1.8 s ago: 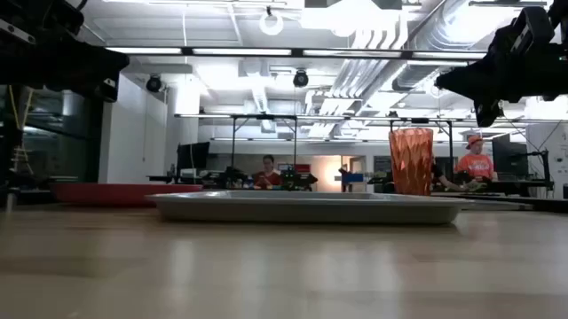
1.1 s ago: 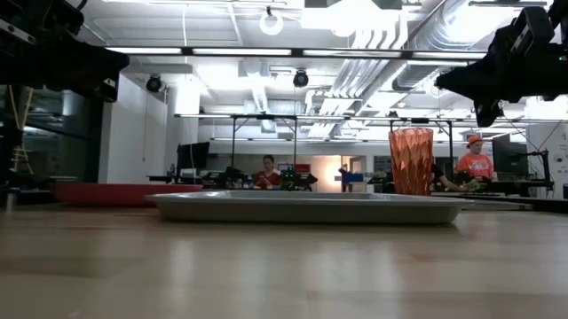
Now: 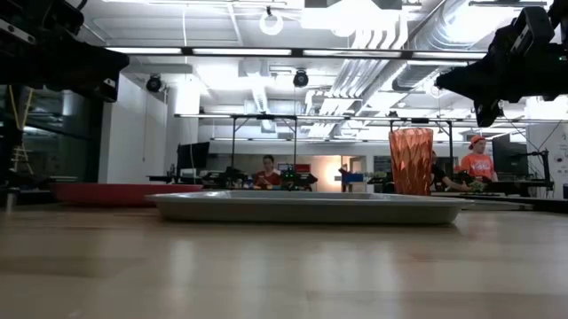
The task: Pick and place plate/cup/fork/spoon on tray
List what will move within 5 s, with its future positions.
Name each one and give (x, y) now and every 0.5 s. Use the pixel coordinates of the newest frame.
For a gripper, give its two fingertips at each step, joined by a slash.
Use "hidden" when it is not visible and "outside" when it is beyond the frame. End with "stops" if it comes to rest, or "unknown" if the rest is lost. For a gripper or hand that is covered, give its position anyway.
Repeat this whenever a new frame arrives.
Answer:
robot's right gripper: (438, 83)/(438, 83) (438, 83)/(438, 83) (438, 83)/(438, 83) (438, 83)/(438, 83) (438, 83)/(438, 83) (438, 83)/(438, 83) (436, 77)/(436, 77) (463, 44)/(463, 44) (418, 67)/(419, 68) (426, 100)/(442, 100) (417, 138)/(434, 138)

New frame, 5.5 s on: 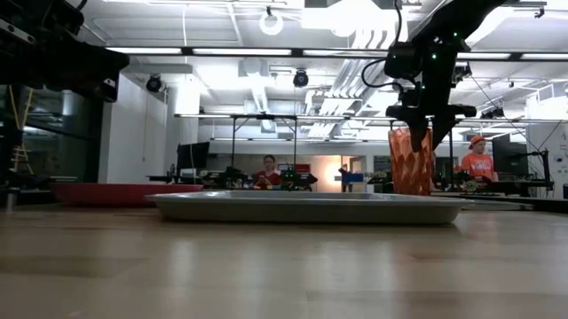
faceted translucent orange cup: (412, 165) (402, 131) (392, 98) (388, 97) (389, 120) (387, 134) stops
robot's right gripper: (417, 151)/(430, 150) (413, 101)/(414, 101) (384, 60)/(384, 61) (397, 91)/(397, 91) (383, 100)/(383, 100) (383, 101)/(383, 101) (381, 112)/(381, 113) (381, 109)/(382, 113) (374, 62)/(373, 78) (435, 34)/(433, 49) outside

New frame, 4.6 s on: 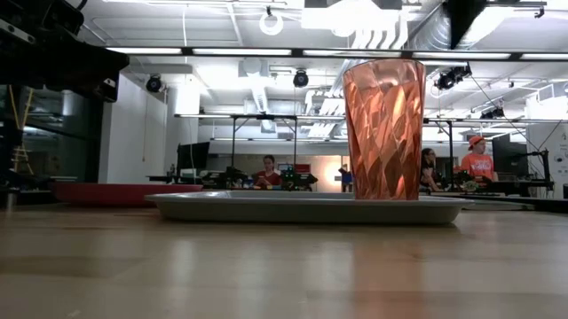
robot's right gripper: (458, 35)/(459, 51) outside outside outside outside outside (510, 116)/(510, 116) (381, 86)/(381, 86) (303, 114)/(304, 114) (279, 146)/(279, 146) (320, 143)/(320, 143)

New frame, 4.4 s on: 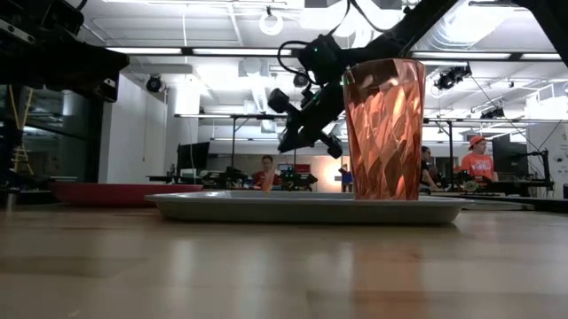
orange and gray spoon: hidden hidden hidden (273, 176) (276, 180) (278, 184) (273, 185) (274, 190) (279, 195) stops
robot's right gripper: (279, 148)/(279, 148) (308, 143)/(308, 143) (329, 124)/(329, 125) (290, 157)/(290, 160) (294, 171)/(295, 174) (293, 177)/(295, 179) (290, 179)/(291, 181) (292, 184)/(293, 185) (288, 183)/(289, 184) (297, 152)/(308, 156) (313, 183)/(323, 180)

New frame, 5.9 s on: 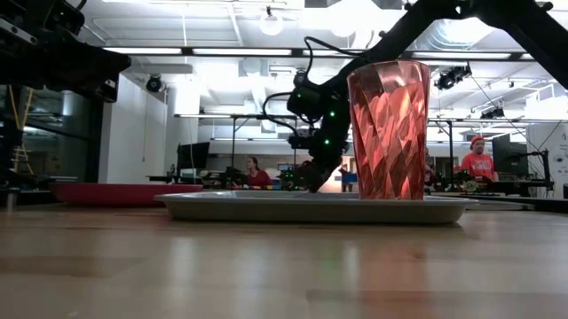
orange and gray spoon: (279, 195) (284, 194) (286, 196) (286, 196) (286, 196) (287, 195) (287, 183) (287, 181) (288, 188) (288, 192) (288, 196)
robot's right gripper: (312, 191)/(318, 184) (317, 188)/(318, 188) (322, 191)/(322, 191) (316, 185)/(317, 185) (314, 198)/(322, 193) (317, 196)/(322, 191) (321, 186)/(321, 186) (334, 183)/(334, 183) (328, 194)/(328, 194) (330, 197)/(330, 197) (329, 197)/(331, 197)

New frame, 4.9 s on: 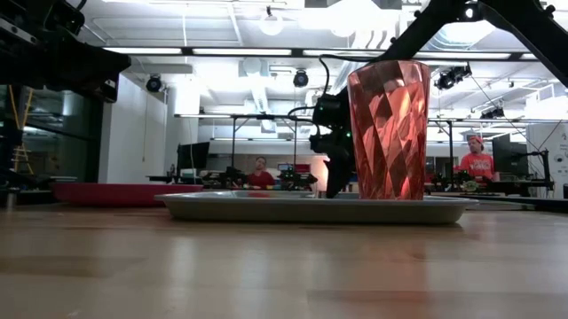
orange and gray spoon: (288, 196) (288, 196) (288, 196) (288, 196) (289, 196) (296, 198) (307, 200) stops
robot's left gripper: (128, 64)/(128, 64) (128, 64)/(128, 64) (128, 64)/(128, 64) (128, 64)/(128, 64) (128, 64)/(128, 64) (128, 64)/(128, 64) (128, 64)/(128, 64) (128, 64)/(128, 64) (128, 64)/(128, 64) (130, 31)/(130, 31) (159, 86)/(160, 78)
robot's right gripper: (329, 196)/(330, 197) (324, 195)/(328, 195) (321, 180)/(324, 181) (311, 182)/(311, 182) (321, 192)/(321, 192) (314, 191)/(314, 191) (304, 184)/(304, 184) (281, 170)/(281, 170) (363, 166)/(363, 166) (364, 77)/(364, 77) (366, 89)/(366, 89)

